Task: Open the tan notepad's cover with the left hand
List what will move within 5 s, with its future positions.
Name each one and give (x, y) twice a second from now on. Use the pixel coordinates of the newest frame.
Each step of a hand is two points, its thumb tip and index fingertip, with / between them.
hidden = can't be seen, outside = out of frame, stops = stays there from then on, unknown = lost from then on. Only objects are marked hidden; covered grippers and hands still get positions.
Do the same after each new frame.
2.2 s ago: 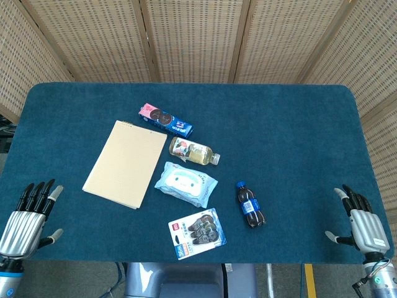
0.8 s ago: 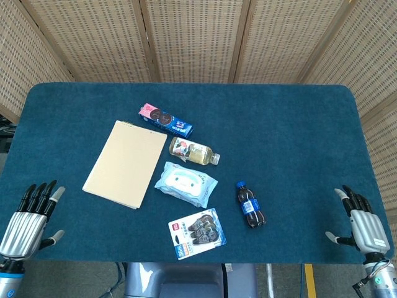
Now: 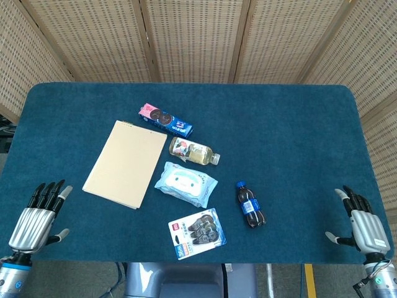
left robot hand: (68, 230)/(71, 188) (80, 221)/(87, 184) (92, 214)/(102, 182) (99, 210)/(109, 179) (101, 207)/(111, 176) (103, 204)/(113, 174) (105, 202)/(115, 173) (106, 201)/(115, 171) (108, 200)/(117, 172) (109, 200)/(118, 172) (110, 198)/(118, 171)

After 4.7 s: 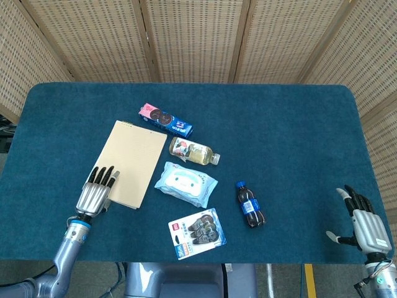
left robot hand: (110, 199)/(118, 172) (110, 197)/(118, 170) (111, 196)/(119, 169) (112, 194)/(119, 168) (113, 191)/(120, 167) (115, 190)/(123, 167) (115, 189)/(122, 169) (114, 184)/(118, 169) (112, 178)/(115, 168) (109, 181)/(112, 170) (104, 187)/(108, 177)

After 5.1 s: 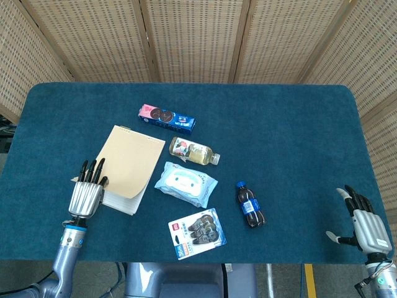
tan notepad: (121, 169) (122, 178) (119, 188) (117, 198) (115, 206) (114, 214) (114, 217) (115, 218) (116, 216) (115, 207) (114, 194)
left robot hand: (103, 189)/(107, 178) (104, 199)/(108, 187) (102, 211)/(106, 199) (100, 223)/(104, 211) (99, 234)/(103, 222) (96, 243)/(101, 231) (95, 240)/(100, 228) (94, 209)/(98, 199) (93, 177)/(95, 167) (90, 152)/(92, 143) (84, 130)/(85, 120)

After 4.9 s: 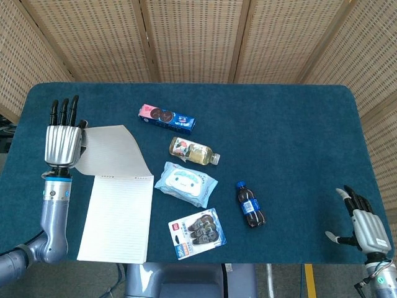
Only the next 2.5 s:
tan notepad: (114, 196) (114, 186) (121, 181) stops
left robot hand: (85, 132)/(86, 122) (82, 120)/(84, 110) (83, 126)/(81, 96) (83, 151)/(80, 119) (75, 203)/(70, 161) (68, 225)/(65, 183)

